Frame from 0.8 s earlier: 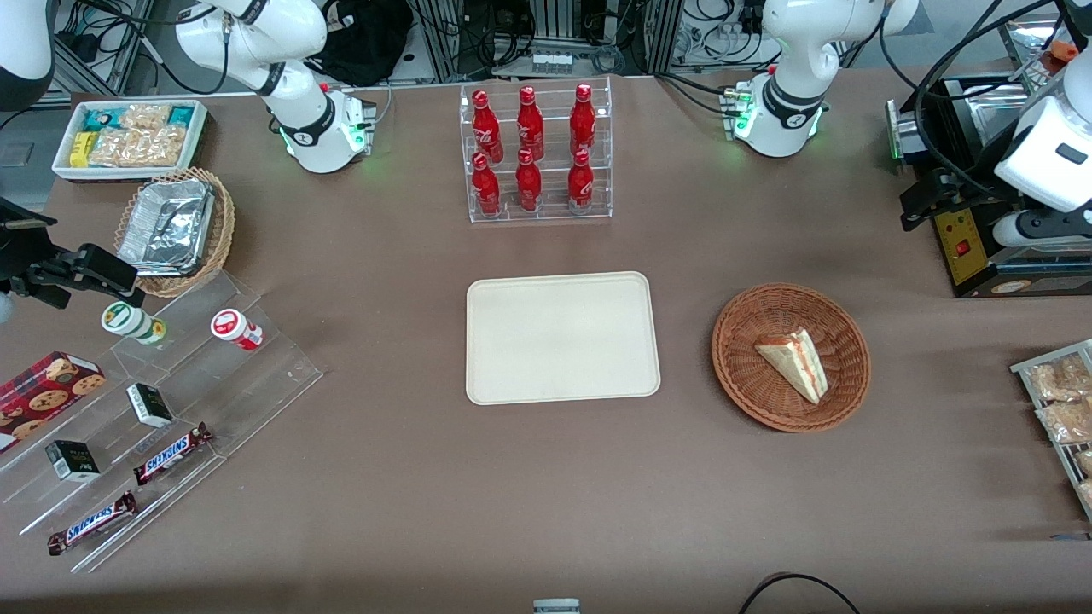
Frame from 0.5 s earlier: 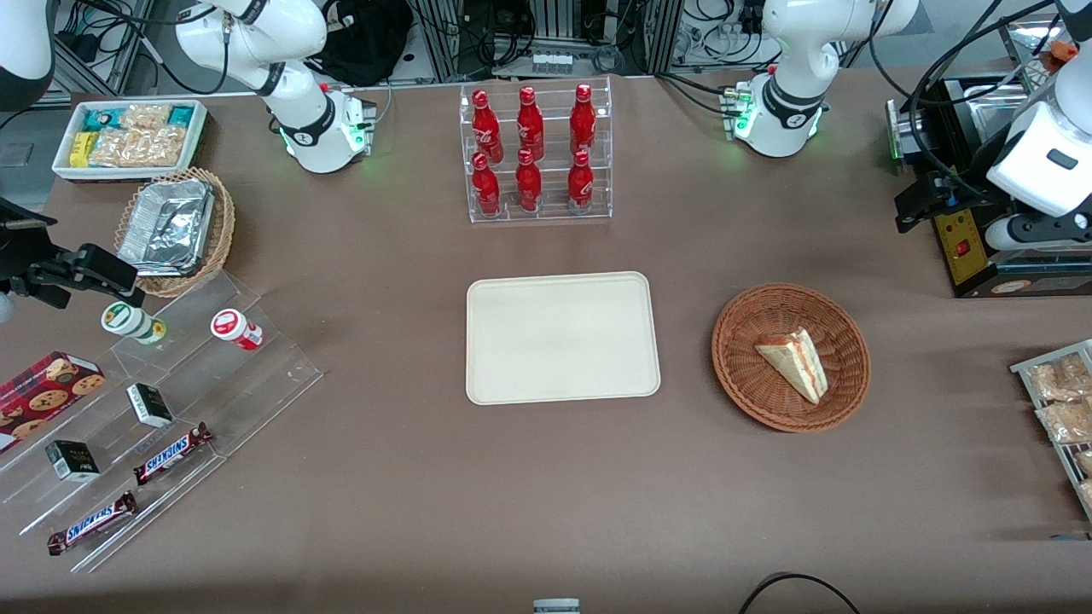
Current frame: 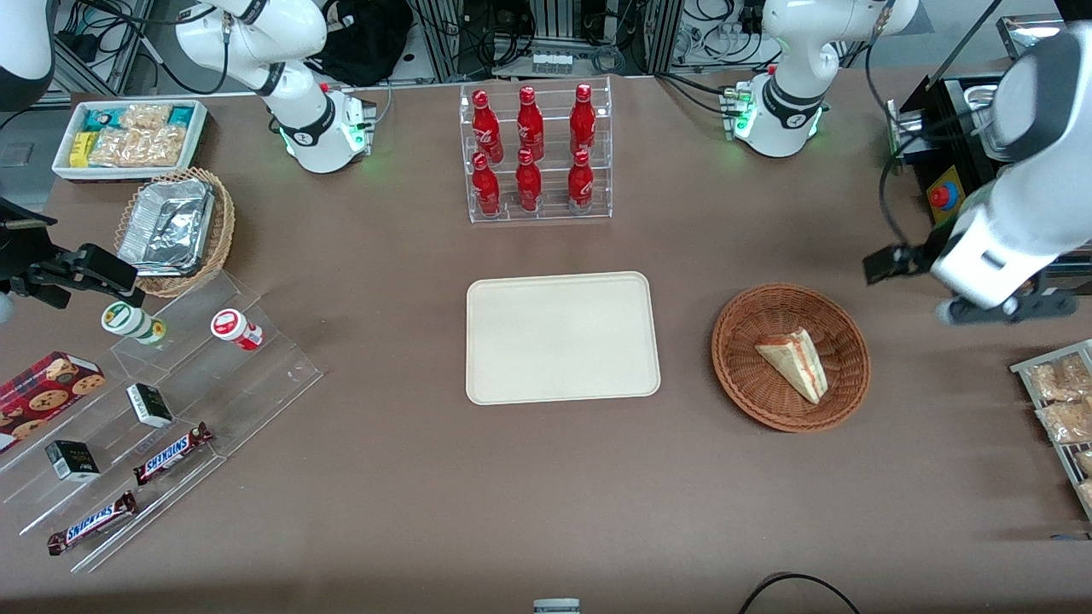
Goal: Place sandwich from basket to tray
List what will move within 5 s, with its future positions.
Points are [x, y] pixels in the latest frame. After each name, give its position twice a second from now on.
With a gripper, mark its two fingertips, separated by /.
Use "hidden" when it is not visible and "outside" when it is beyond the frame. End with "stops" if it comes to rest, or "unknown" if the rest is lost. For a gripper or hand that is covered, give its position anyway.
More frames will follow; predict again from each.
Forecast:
triangular sandwich: [795, 363] [795, 363] [795, 363] [795, 363] [796, 359] [793, 348] [666, 345] [575, 343] [560, 336] stops
gripper: [869, 281]/[935, 275] [823, 330]/[874, 316] [796, 341]/[832, 313] [779, 354]/[810, 328] [798, 349]/[807, 342] [785, 330]/[792, 325] [635, 312]/[643, 310] [573, 313]/[580, 312] [558, 310]/[565, 310] [543, 315]/[571, 312] [600, 301]/[653, 284]

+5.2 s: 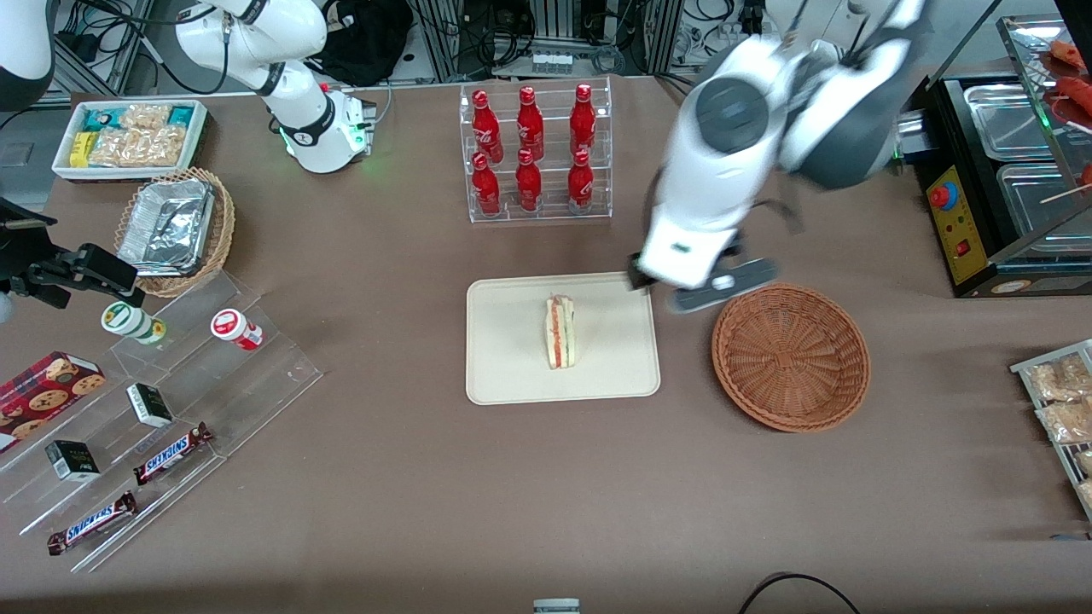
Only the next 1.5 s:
gripper: [653, 288]/[710, 267] [821, 254]/[886, 234] [873, 231]/[940, 222] [913, 226]/[984, 219]

